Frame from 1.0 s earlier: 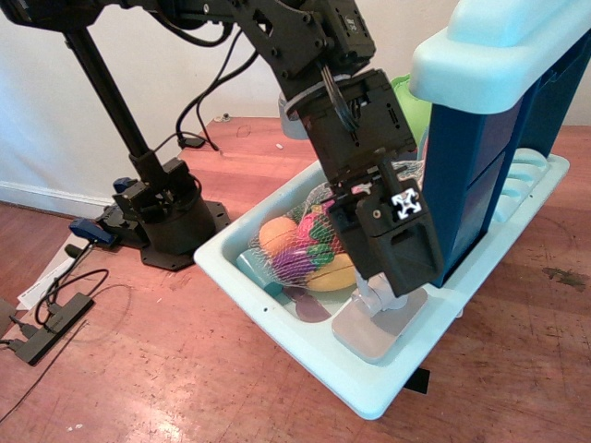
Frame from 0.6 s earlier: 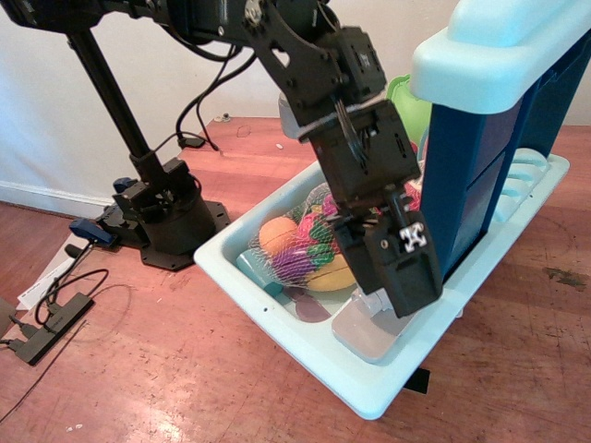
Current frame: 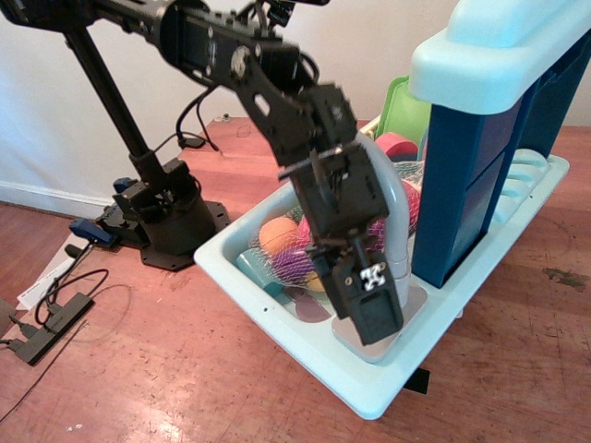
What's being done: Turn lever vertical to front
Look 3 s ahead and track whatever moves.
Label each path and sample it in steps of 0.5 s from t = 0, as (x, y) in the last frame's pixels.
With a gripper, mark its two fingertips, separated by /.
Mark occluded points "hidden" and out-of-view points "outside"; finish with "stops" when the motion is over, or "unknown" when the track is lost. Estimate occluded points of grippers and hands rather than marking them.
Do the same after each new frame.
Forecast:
black robot gripper: (382, 336)/(360, 315) (367, 335)/(349, 317) (371, 341)/(354, 327) (326, 279)/(313, 273) (268, 221)/(258, 220) (262, 221)/(252, 220) (262, 221)/(252, 220)

